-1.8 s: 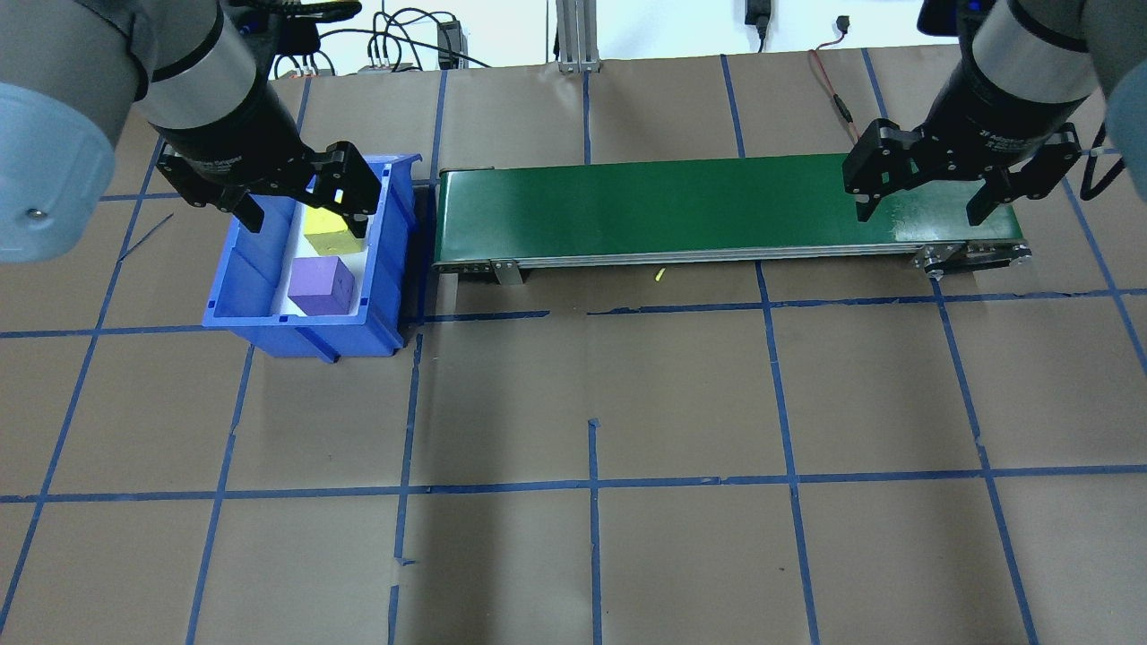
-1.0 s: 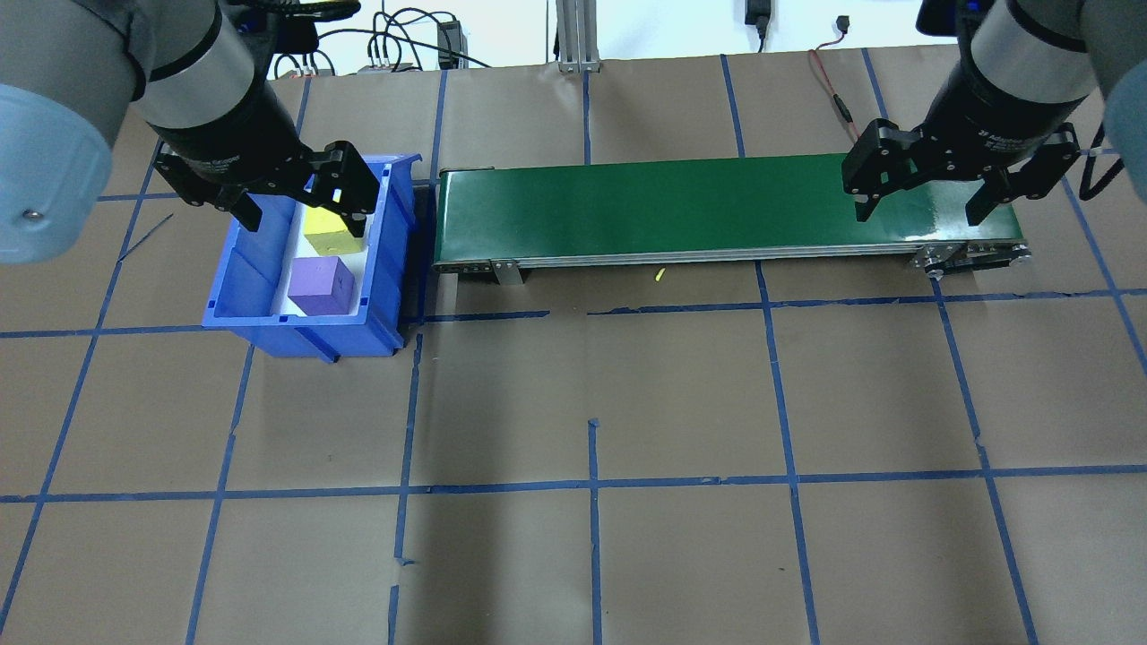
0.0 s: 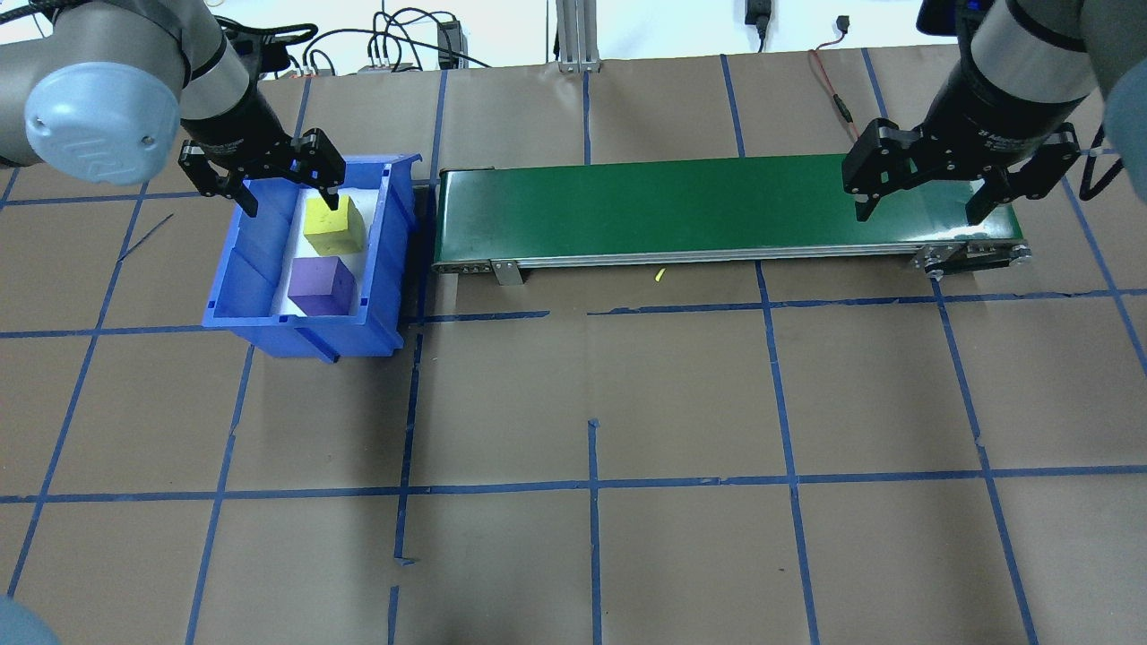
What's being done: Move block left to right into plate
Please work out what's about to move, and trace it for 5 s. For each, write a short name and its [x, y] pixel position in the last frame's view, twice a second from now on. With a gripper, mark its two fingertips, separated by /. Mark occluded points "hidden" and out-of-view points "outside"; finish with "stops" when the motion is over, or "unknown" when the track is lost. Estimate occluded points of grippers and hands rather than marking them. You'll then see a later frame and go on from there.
purple cube: [321, 285] [321, 285] [321, 285] [316, 270] [327, 223] [396, 194] [474, 200] [496, 210] [516, 209] [539, 206] [561, 205]
robot's left gripper: [258, 212]/[333, 206] [272, 252]/[340, 246] [311, 290]/[335, 288] [314, 283]/[327, 282] [298, 223]/[313, 222] [389, 192]/[406, 191] [464, 200]/[497, 201] [455, 207]/[518, 208] [414, 173]/[483, 168] [305, 183]/[371, 172] [299, 213]/[360, 202]

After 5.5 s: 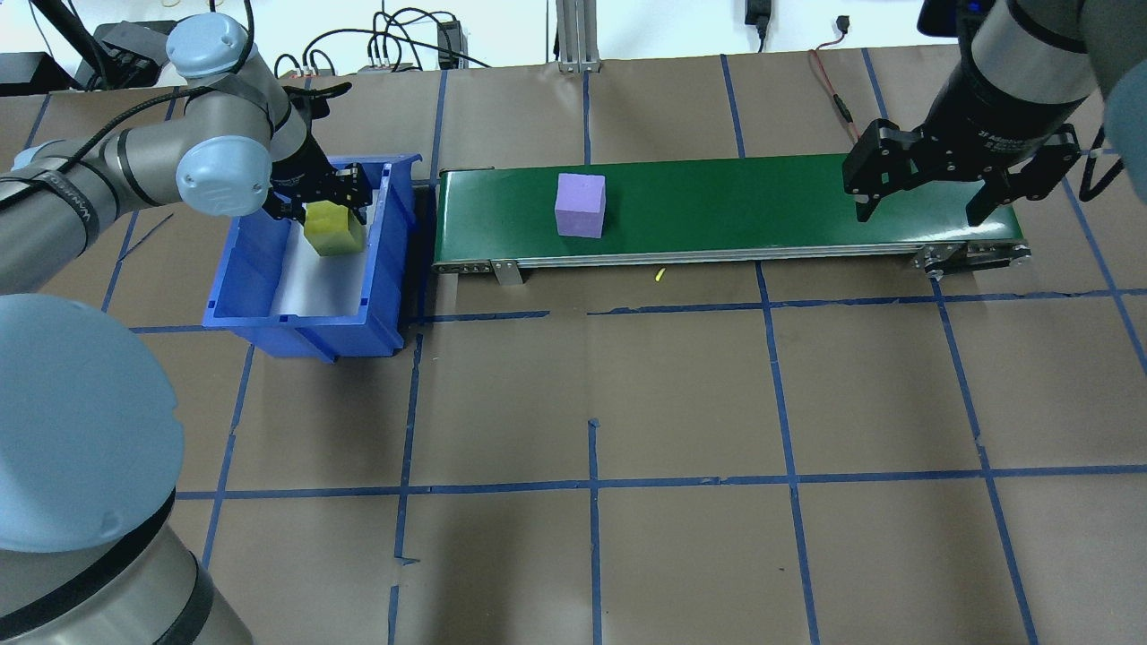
purple cube: [581, 204] [604, 204] [627, 203] [651, 202] [676, 201] [700, 201] [722, 199] [747, 198] [771, 197] [796, 195] [821, 195]
yellow cube: [333, 226] [321, 217] [325, 198] [374, 180] [455, 190] [485, 205] [507, 205] [532, 203] [556, 202] [579, 201] [604, 201]
robot's left gripper: [329, 228]/[350, 225] [319, 222]/[333, 221] [304, 202]/[321, 200] [371, 179]/[389, 178] [456, 186]/[475, 185] [457, 200]/[520, 196] [433, 182]/[502, 179] [293, 192]/[379, 186] [210, 227]/[314, 222] [230, 236]/[338, 237] [212, 238]/[312, 231]
robot's right gripper: [863, 215]/[966, 219] [862, 215]/[966, 220] [862, 215]/[965, 220] [862, 215]/[966, 219] [862, 215]/[966, 220] [864, 214]/[968, 220] [865, 215]/[968, 220] [848, 235]/[943, 239] [834, 210]/[919, 216] [878, 170]/[953, 178] [931, 164]/[988, 177]

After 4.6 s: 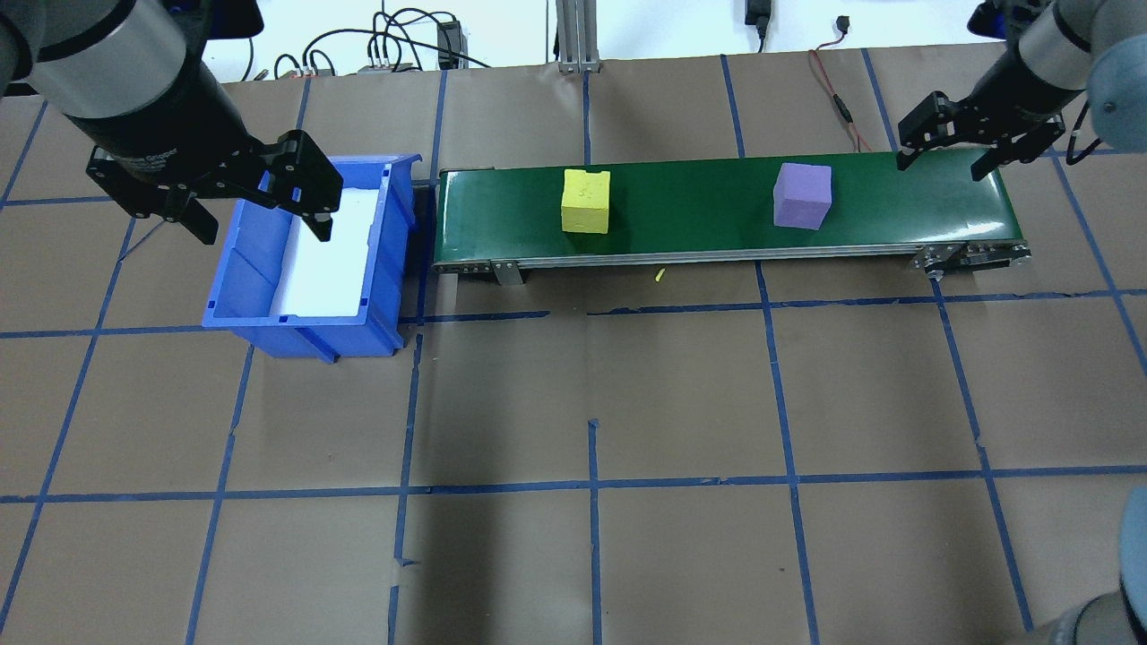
purple cube: [803, 195] [827, 195] [852, 193] [877, 192] [902, 192] [924, 191] [939, 190] [983, 194] [1007, 195] hidden hidden
yellow cube: [586, 201] [610, 200] [634, 199] [658, 198] [683, 197] [707, 195] [731, 195] [757, 193] [782, 192] [804, 191] [828, 190]
robot's left gripper: [219, 235]/[327, 233] [218, 241]/[316, 234] [246, 243]/[337, 236] [244, 237]/[336, 230] [243, 224]/[336, 218] [242, 226]/[335, 220] [237, 227]/[330, 220] [244, 240]/[336, 234] stops
robot's right gripper: [896, 166]/[967, 176] [933, 164]/[989, 179] [923, 164]/[976, 186] [902, 166]/[951, 192] [897, 172]/[945, 198] [898, 173]/[945, 199] [906, 188]/[937, 202] [936, 202]/[954, 207] [1063, 224]/[1083, 225] outside outside

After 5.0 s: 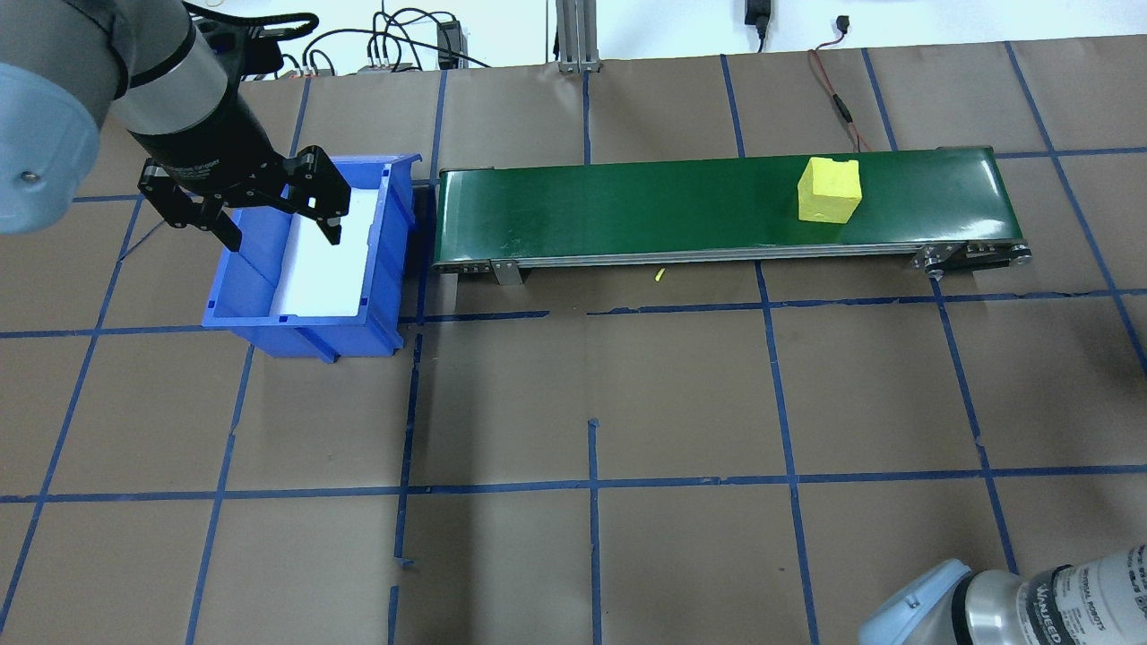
yellow cube: [830, 190] [854, 188] [881, 188] [904, 186] [927, 186] [953, 185] [976, 185] [981, 187] [1004, 198] [1090, 265] hidden
robot's right gripper: outside outside outside outside [1046, 210]/[1108, 219] [974, 164]/[1028, 181] [956, 161]/[1005, 179] [945, 174]/[988, 192] [966, 198]/[986, 205] [1050, 262]/[1084, 263] outside

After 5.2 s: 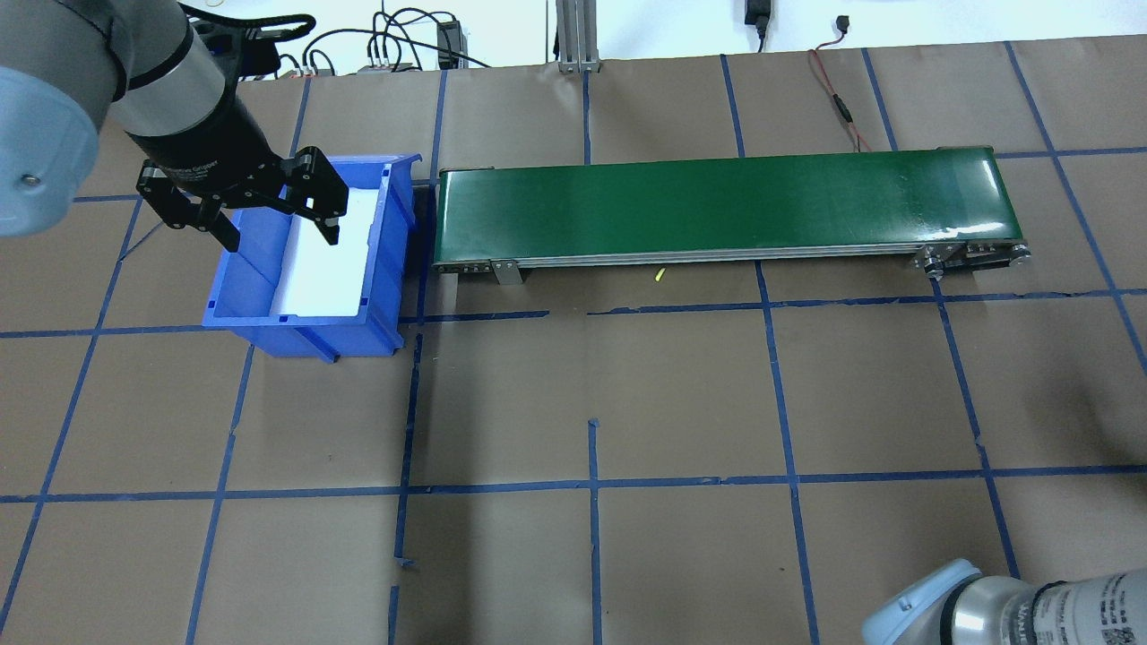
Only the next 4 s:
robot's right gripper: outside outside outside outside outside outside outside [941, 222]/[1031, 208] [732, 208]/[829, 203]

